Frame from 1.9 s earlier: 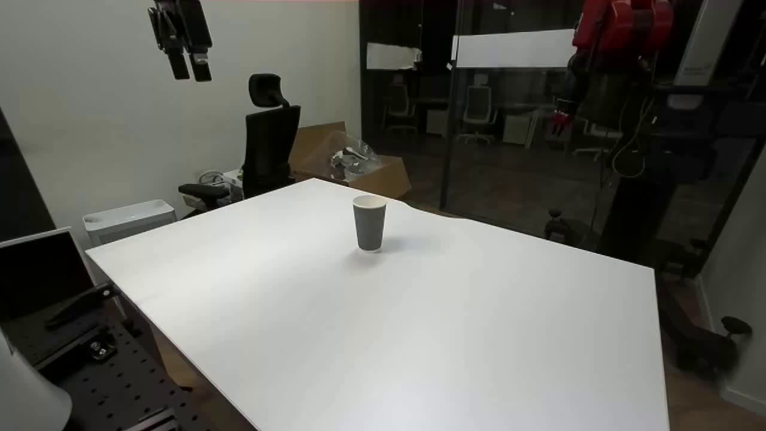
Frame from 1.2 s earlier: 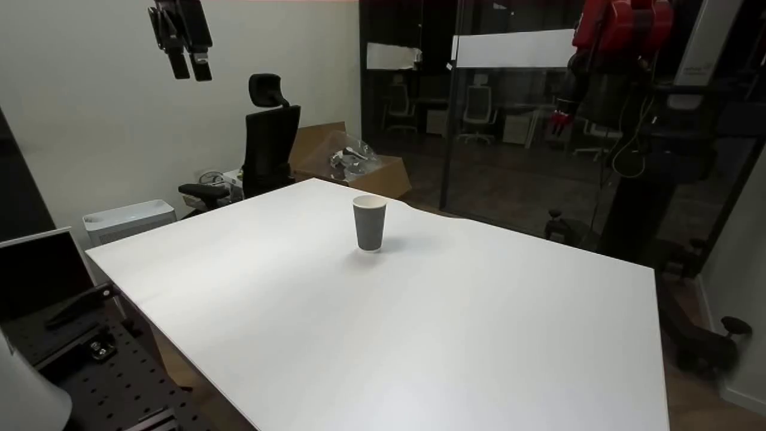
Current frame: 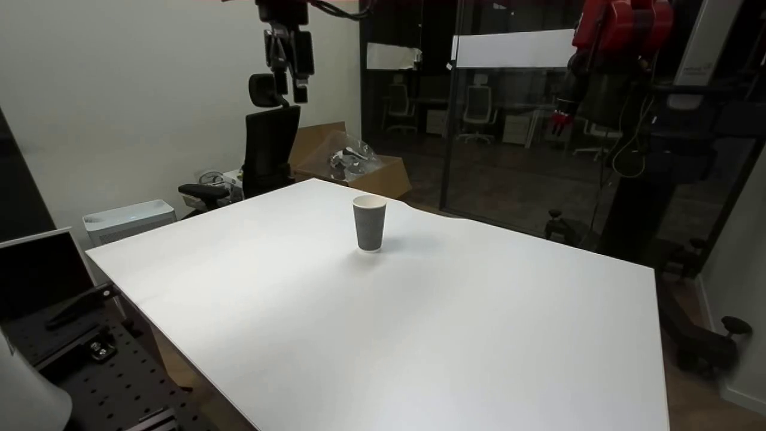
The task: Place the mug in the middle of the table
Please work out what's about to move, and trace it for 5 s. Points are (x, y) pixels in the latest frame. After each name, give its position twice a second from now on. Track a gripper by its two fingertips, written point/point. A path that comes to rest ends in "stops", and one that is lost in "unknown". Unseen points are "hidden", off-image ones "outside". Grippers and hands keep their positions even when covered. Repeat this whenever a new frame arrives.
gripper: (301, 101)/(283, 93) (323, 112)/(307, 103) (379, 136)/(372, 123) (396, 150)/(390, 138) (379, 175)/(371, 163) (379, 178)/(372, 166) (376, 201)/(369, 187) (375, 208)/(369, 193) (382, 218)/(372, 202) (389, 213)/(378, 198) (400, 202)/(387, 187)

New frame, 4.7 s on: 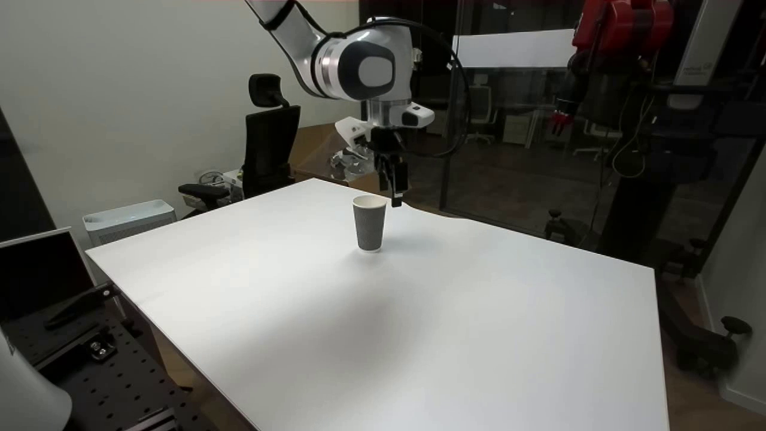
gray paper cup: (370, 223) (370, 223) (370, 223) (370, 223) (371, 220) (369, 220) (365, 220) (361, 221) (337, 227) (313, 233) (312, 234)
gripper: (397, 205)/(385, 190) (397, 204)/(384, 190) (386, 218)/(373, 203) (383, 223)/(373, 212) (380, 217)/(377, 214) (379, 215)/(378, 214) (379, 215)/(379, 215) (374, 218)/(374, 217) (344, 222)/(343, 222) (316, 231)/(316, 230) (317, 231)/(317, 230)

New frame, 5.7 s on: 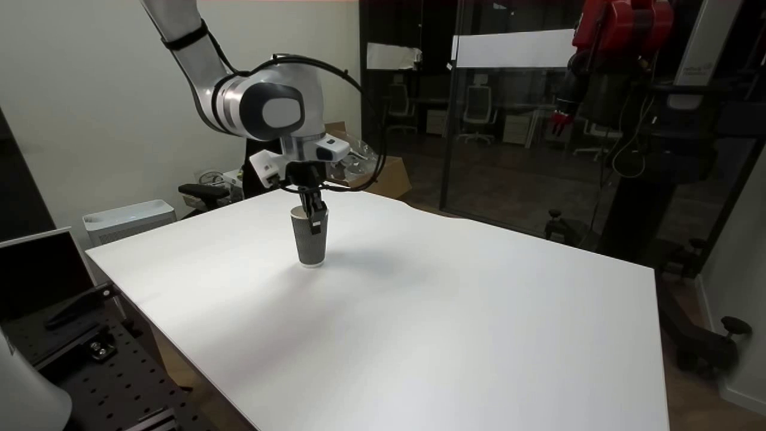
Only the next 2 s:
gripper: (317, 232)/(316, 231) (311, 254)/(305, 244) (319, 248)/(307, 233) (325, 211)/(310, 201) (318, 192)/(303, 182)

